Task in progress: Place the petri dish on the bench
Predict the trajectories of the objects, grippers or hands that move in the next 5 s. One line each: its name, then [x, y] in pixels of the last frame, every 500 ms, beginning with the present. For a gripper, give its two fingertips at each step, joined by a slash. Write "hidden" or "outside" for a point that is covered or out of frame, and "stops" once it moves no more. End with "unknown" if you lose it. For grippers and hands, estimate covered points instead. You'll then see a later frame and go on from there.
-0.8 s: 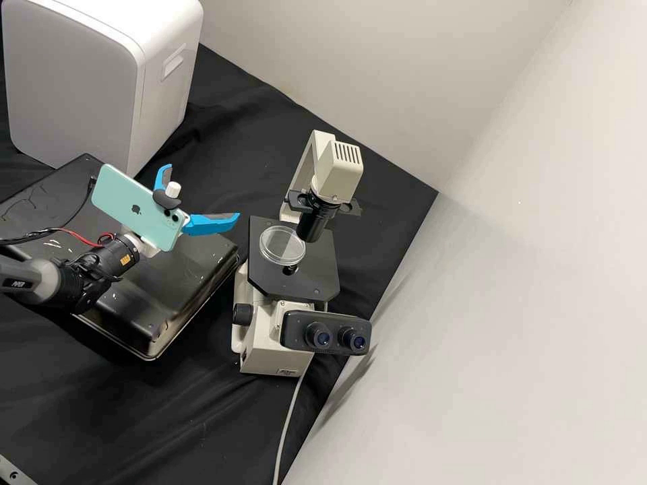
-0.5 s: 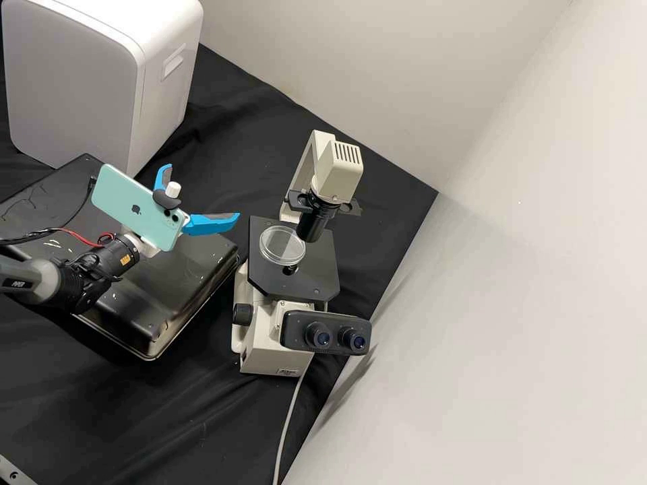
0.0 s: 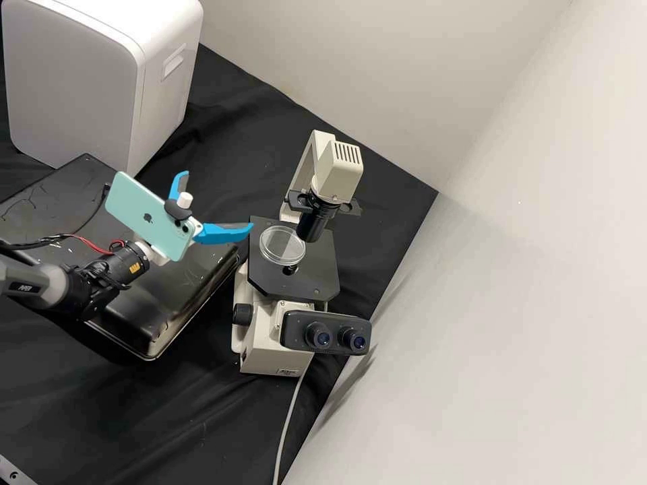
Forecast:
blue two-finger gripper: [188, 172]/[253, 224] [210, 187]/[270, 244] [225, 201]/[282, 259] [240, 208]/[295, 268] [250, 210]/[303, 271] [256, 210]/[309, 269] [261, 209]/[313, 267] [264, 208]/[316, 266] [266, 209]/[316, 264] [271, 209]/[311, 255] [273, 211]/[310, 253]

